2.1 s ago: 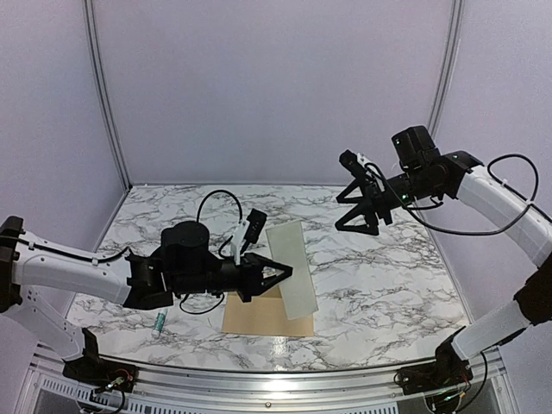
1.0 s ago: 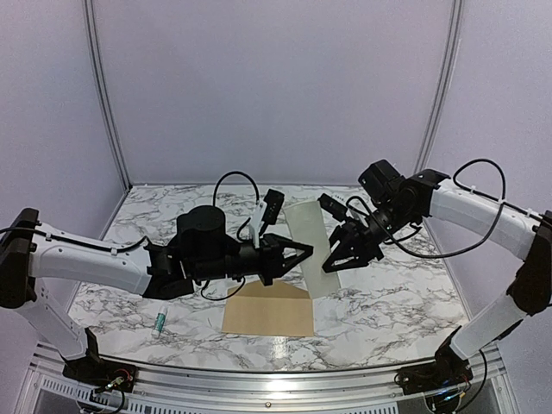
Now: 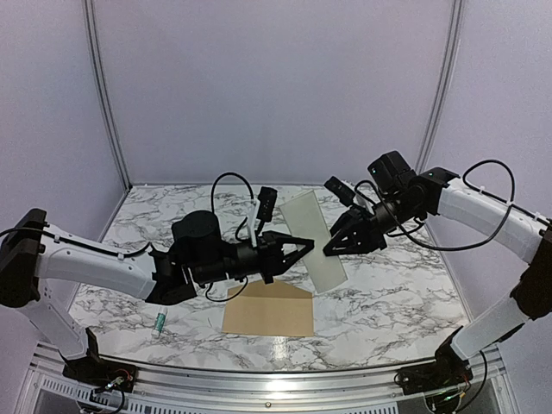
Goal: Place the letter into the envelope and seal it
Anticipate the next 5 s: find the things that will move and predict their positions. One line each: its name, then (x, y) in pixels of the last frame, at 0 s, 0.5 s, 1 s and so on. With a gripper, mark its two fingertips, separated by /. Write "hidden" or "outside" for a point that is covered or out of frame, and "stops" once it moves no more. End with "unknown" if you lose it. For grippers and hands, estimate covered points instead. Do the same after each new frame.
folded cream letter: (313, 242) (315, 248) (316, 246) (324, 237) (343, 267) (344, 268) (344, 268) (344, 268) (343, 268) (343, 268) (330, 237)
brown paper envelope: (268, 310) (268, 310) (268, 310) (268, 310) (268, 310) (268, 310) (268, 310) (269, 310) (270, 311) (272, 311) (288, 292)
robot's left gripper: (311, 243)/(312, 244) (314, 249)/(314, 250) (314, 246)/(315, 246) (298, 243)/(309, 250) (257, 235)/(271, 247) (251, 272)/(261, 284) (253, 275)/(260, 285) (263, 284)/(265, 287) (263, 286)/(265, 289) (264, 289)/(264, 289) (281, 266)/(281, 266)
robot's right gripper: (325, 252)/(322, 247) (325, 252)/(322, 247) (325, 256)/(322, 253) (329, 246)/(329, 246) (348, 273)/(348, 273) (351, 275)/(351, 275) (350, 275)/(350, 275) (350, 275)/(350, 274) (349, 275)/(349, 275) (349, 275)/(349, 275) (339, 244)/(339, 243)

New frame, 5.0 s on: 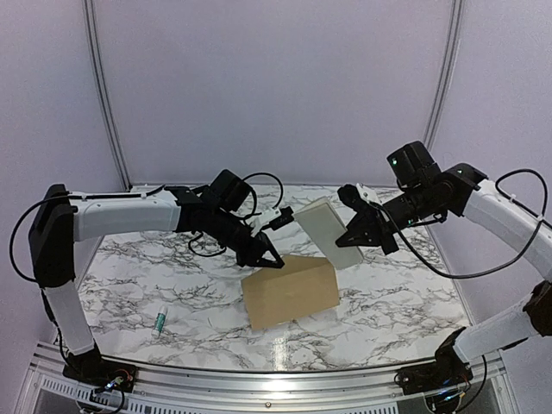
folded cream letter: (329, 234) (313, 248) (297, 262) (294, 269) (294, 268) (292, 276) (292, 282) stops
brown paper envelope: (290, 290) (289, 296) (289, 303) (292, 300) (292, 296) (293, 295) (293, 296) (294, 298) (294, 300) (292, 297) (291, 294)
robot's left gripper: (282, 266)/(282, 266) (283, 269)/(283, 269) (281, 277)/(281, 277) (286, 272)/(286, 272) stops
robot's right gripper: (337, 244)/(337, 244) (321, 266)/(321, 266) (305, 272)/(305, 272) (304, 274)/(304, 273) (305, 272)/(305, 272) (300, 278)/(300, 278) (301, 283)/(301, 282) (308, 284)/(307, 284) (308, 289)/(304, 279) (298, 282)/(298, 282) (298, 286)/(298, 286)

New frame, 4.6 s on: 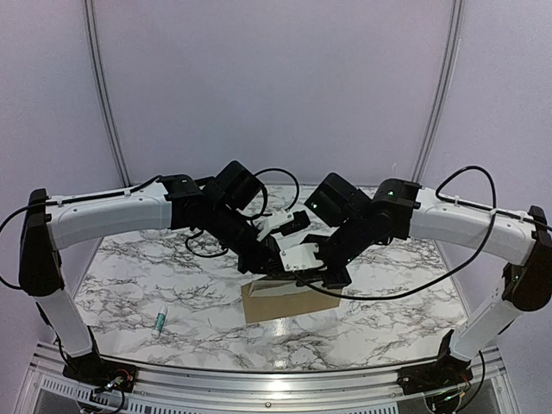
robot's right gripper: (298, 285)/(298, 285) (298, 286)/(298, 286) (300, 287)/(299, 286) (300, 280)/(300, 280) (299, 283)/(299, 283) (300, 286)/(297, 276) (306, 282)/(304, 274) (305, 276)/(305, 276) (308, 278)/(308, 278) (307, 274)/(307, 273) (311, 274)/(311, 274)

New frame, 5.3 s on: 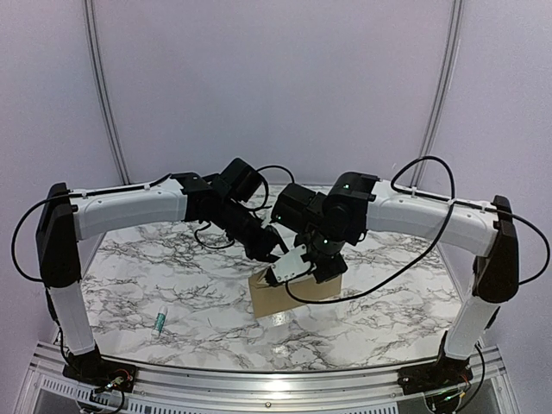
folded cream letter: (294, 278) (295, 279) (297, 276) (299, 275) (300, 275) (298, 276) (297, 281) (301, 284) (300, 283) (305, 281) (308, 280)
brown paper envelope: (295, 286) (295, 289) (297, 289) (299, 290) (300, 289) (298, 287) (297, 288) (301, 292) (300, 291) (305, 289) (310, 288)
robot's right gripper: (312, 270)/(312, 270) (314, 278)/(308, 267) (329, 271)/(324, 258) (323, 273)/(319, 255) (318, 277)/(312, 259) (325, 261)/(322, 242) (326, 254)/(323, 235) (324, 271)/(319, 253) (322, 270)/(318, 258) (328, 266)/(324, 246) (328, 268)/(324, 253)

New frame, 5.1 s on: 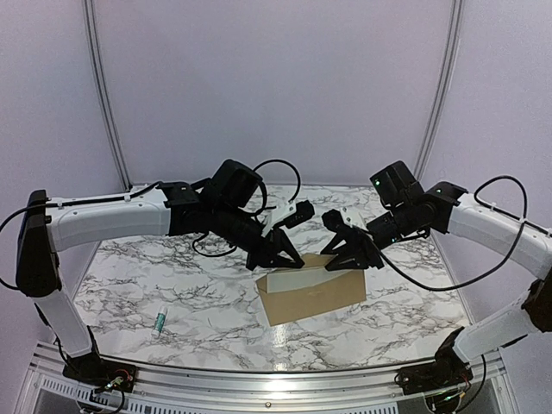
robot's left gripper: (301, 265)/(301, 265) (301, 265)/(301, 265) (299, 254)/(302, 269) (279, 261)/(283, 276) (271, 272)/(274, 283) (271, 273)/(274, 281) (272, 277)/(272, 277) (268, 269)/(268, 269) (269, 273)/(269, 273) (267, 263)/(267, 263) (267, 260)/(267, 260)
robot's right gripper: (327, 267)/(324, 256) (326, 266)/(324, 259) (322, 262)/(322, 262) (324, 269)/(324, 268) (324, 268)/(324, 268) (325, 270)/(325, 270) (325, 271)/(325, 271) (326, 265)/(326, 265) (327, 264)/(327, 264) (327, 273)/(327, 273) (328, 277)/(328, 277)

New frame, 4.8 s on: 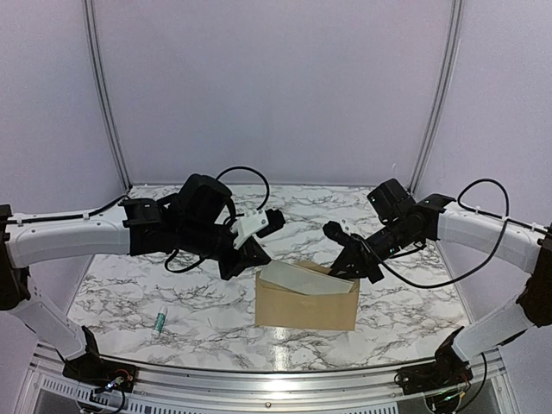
folded cream letter: (305, 280) (307, 283) (310, 284) (310, 285) (311, 285) (313, 284) (315, 285) (316, 288) stops
brown paper envelope: (307, 297) (309, 297) (310, 297) (310, 297) (312, 296) (315, 295) (318, 295) (320, 299) (323, 303) stops
robot's left gripper: (268, 261)/(268, 261) (266, 267)/(266, 267) (271, 270)/(271, 270) (267, 278)/(267, 278) (268, 278)/(268, 279) (274, 263)/(280, 277) (281, 259)/(286, 272) (275, 276)/(281, 291) (273, 293)/(275, 298) (277, 292)/(277, 293) (277, 295)/(277, 295)

